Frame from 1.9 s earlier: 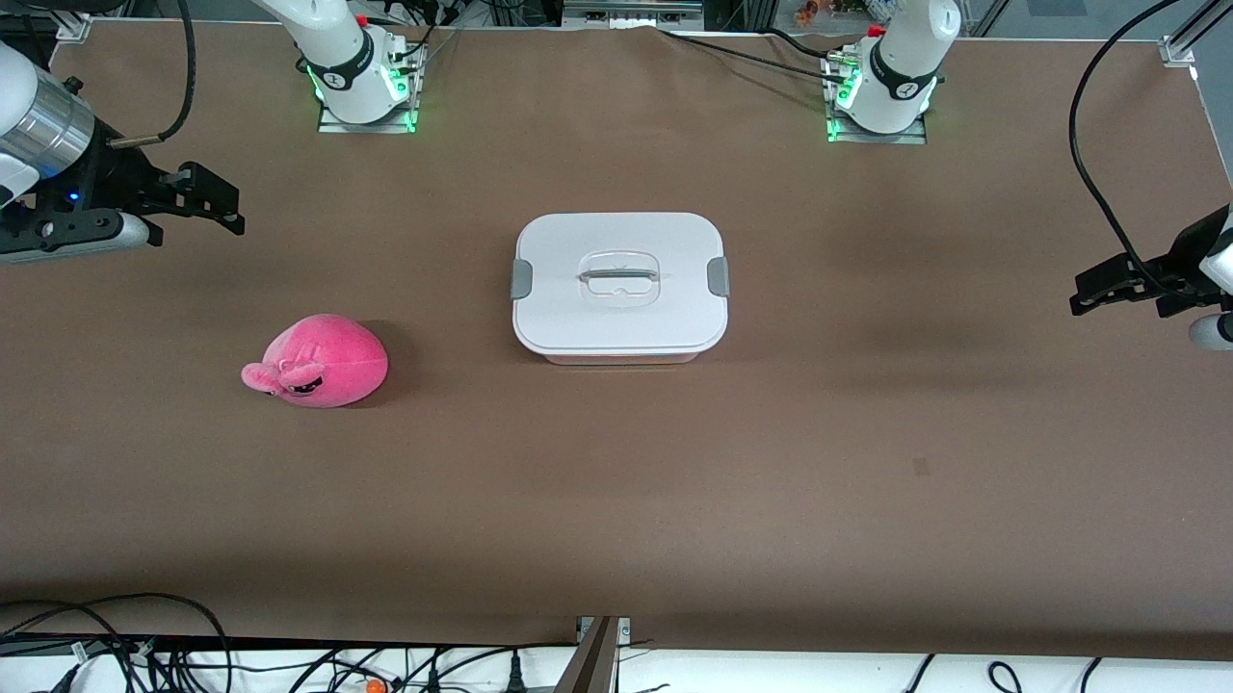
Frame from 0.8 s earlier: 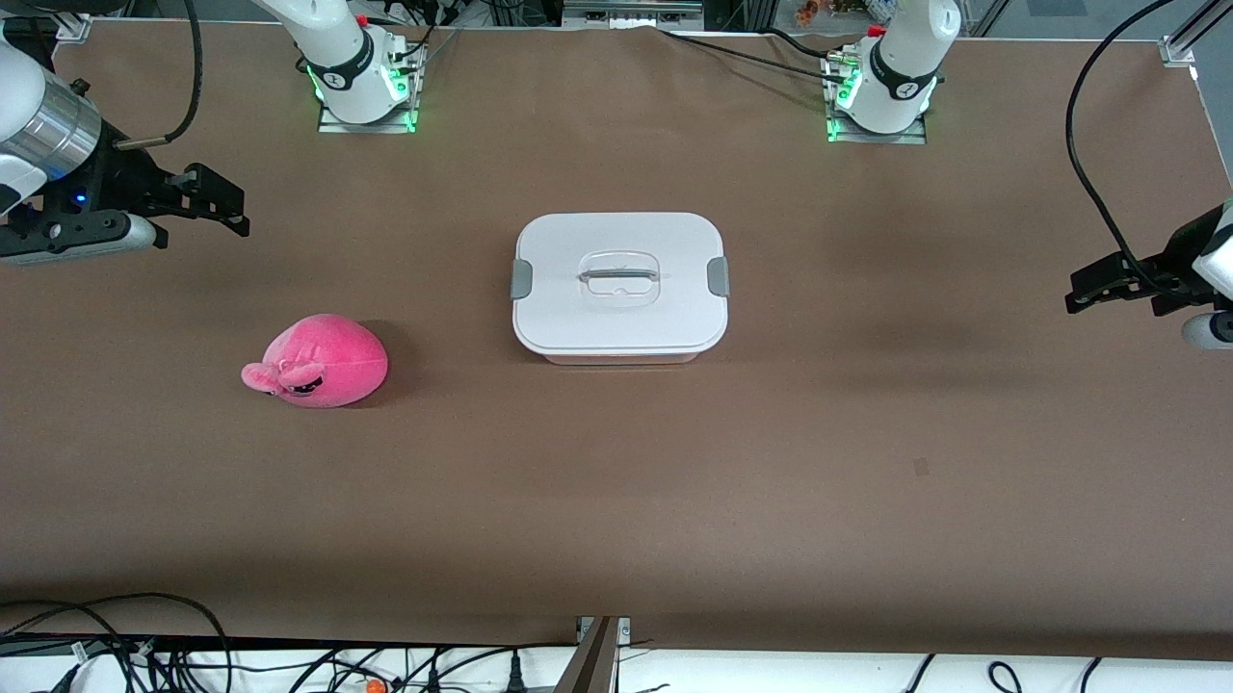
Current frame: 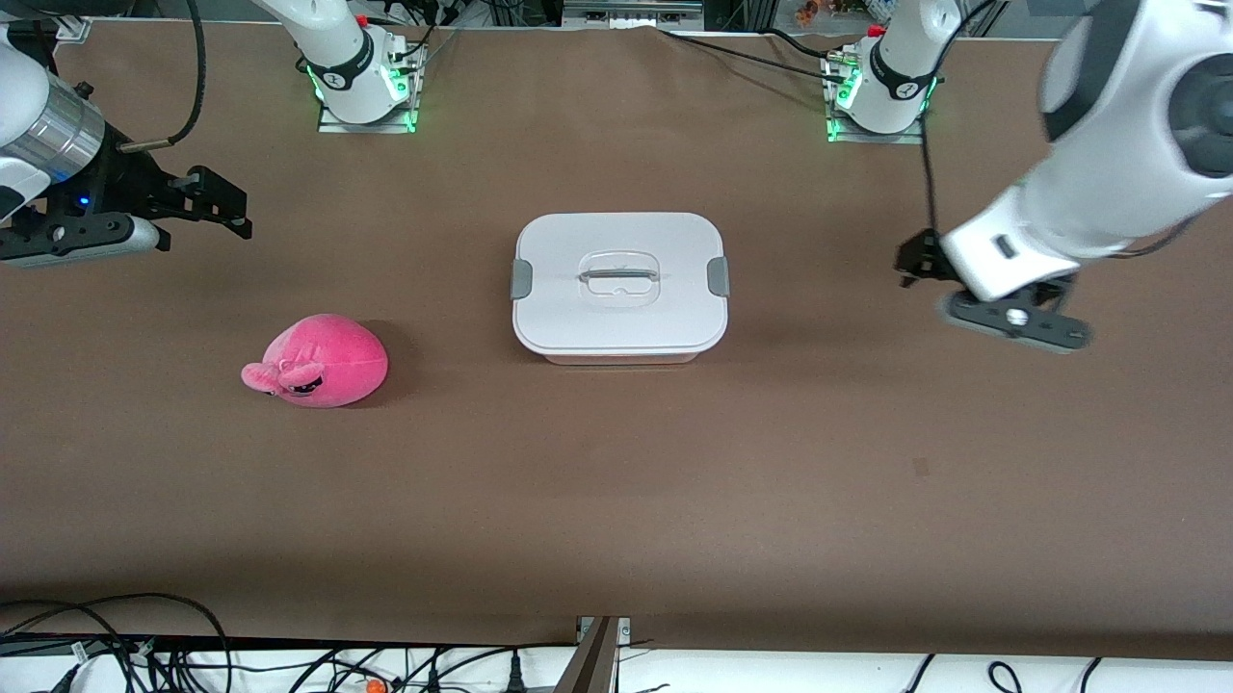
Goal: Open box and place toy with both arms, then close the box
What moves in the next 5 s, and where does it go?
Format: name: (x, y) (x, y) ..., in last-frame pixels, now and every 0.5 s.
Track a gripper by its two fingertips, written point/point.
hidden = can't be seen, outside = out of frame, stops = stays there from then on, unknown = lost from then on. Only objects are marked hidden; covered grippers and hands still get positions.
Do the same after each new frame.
white box lid with grey clips: (620, 283) (620, 283) (620, 283) (620, 283) (620, 283) (620, 283) (620, 283) (620, 283) (619, 280) (632, 260) (765, 298)
robot's left gripper: (909, 279)/(984, 299) (770, 233)/(834, 267) (654, 198)/(698, 242) (621, 221)/(638, 273) (625, 239)/(629, 291) (625, 246)/(631, 297) (623, 252)/(628, 298) (619, 273)/(620, 280) (619, 273)/(619, 277) (628, 240)/(629, 244) (738, 266)/(740, 270)

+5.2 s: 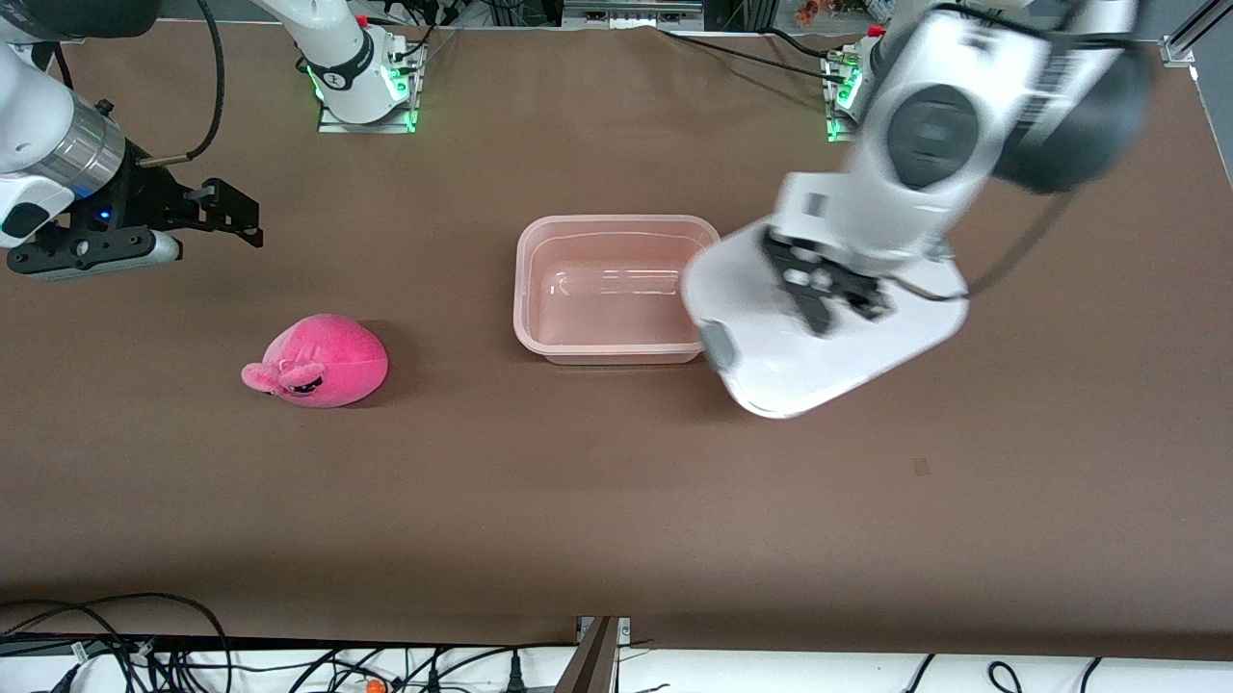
white box lid with grey clips: (825, 320) (919, 320) (1013, 320) (1075, 320) stops
pink plush toy: (320, 362) (320, 362) (320, 362) (320, 362) (321, 362) (324, 364) (324, 366) (321, 363) (378, 333) (455, 296) (531, 259)
robot's left gripper: (838, 289)/(841, 293) (1046, 325)/(1050, 329) (1121, 315)/(1125, 318) (1114, 315)/(1118, 319) stops
robot's right gripper: (184, 252)/(258, 241) (186, 254)/(260, 242) (205, 275)/(274, 264) (240, 322)/(300, 314) (263, 353)/(319, 345) (278, 368)/(325, 362) (296, 369)/(309, 367) (296, 367)/(302, 366) (324, 353)/(330, 350) (438, 302)/(444, 298) (540, 246)/(544, 242)

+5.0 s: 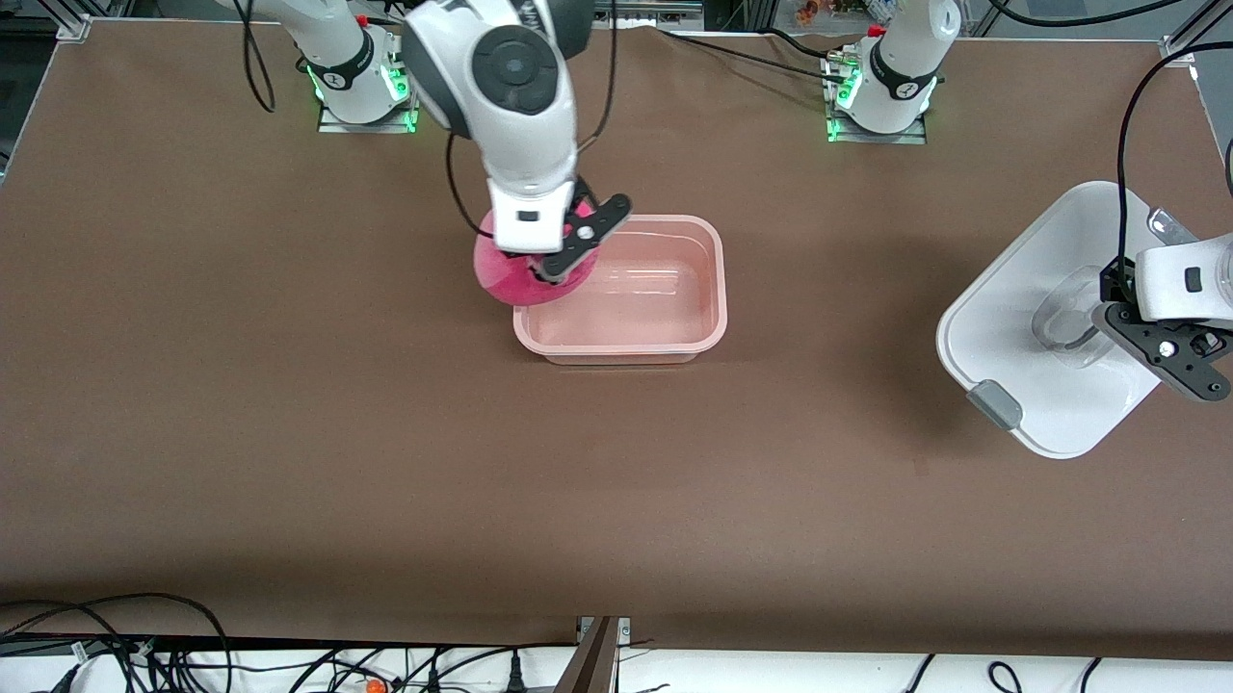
white box lid with grey clips: (1069, 320) (1068, 320) (1067, 320) (1064, 320) (1062, 320) (1020, 316) (875, 301) (731, 287) (643, 279) (615, 279) (619, 283)
pink plush toy: (534, 258) (556, 266) (577, 274) (590, 287) (603, 299) (613, 308) hidden hidden hidden hidden hidden
robot's left gripper: (1108, 315)/(1113, 319) (1107, 315)/(1111, 319) (1106, 315)/(1111, 319) (1106, 315)/(1111, 319) (1107, 315)/(1111, 319) (1079, 317)/(1083, 320) (903, 297)/(905, 302) (737, 269)/(738, 273) (618, 257)/(618, 261) (615, 267)/(615, 271) (616, 271)/(616, 275)
robot's right gripper: (543, 245)/(548, 241) (589, 258)/(592, 254) (593, 266)/(596, 262) (600, 293)/(606, 282) (586, 321)/(611, 282) (506, 297)/(556, 255) (350, 278)/(424, 253) (223, 220)/(297, 213) (193, 228)/(268, 224) (176, 228)/(253, 223) (168, 213)/(245, 209)

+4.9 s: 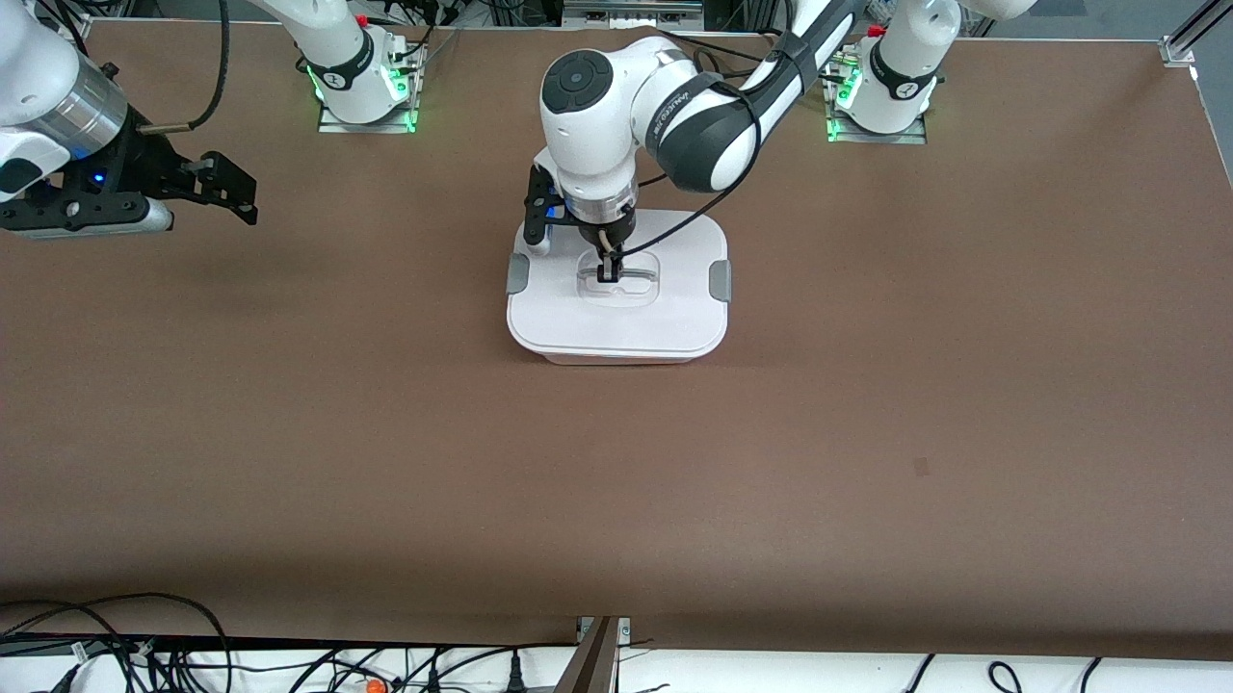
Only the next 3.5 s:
robot's left gripper: (617, 270)/(617, 274) (620, 271)/(620, 275) (620, 272)/(620, 276) (619, 270)/(619, 274) (617, 266)/(618, 282) (677, 259)/(703, 313) (882, 336)/(947, 387) (1094, 359)/(1191, 394)
robot's right gripper: (174, 224)/(251, 219) (153, 198)/(230, 195) (152, 213)/(226, 212) (153, 207)/(227, 208) (165, 204)/(240, 205) (178, 200)/(253, 199) (195, 188)/(272, 184) (173, 183)/(249, 183)

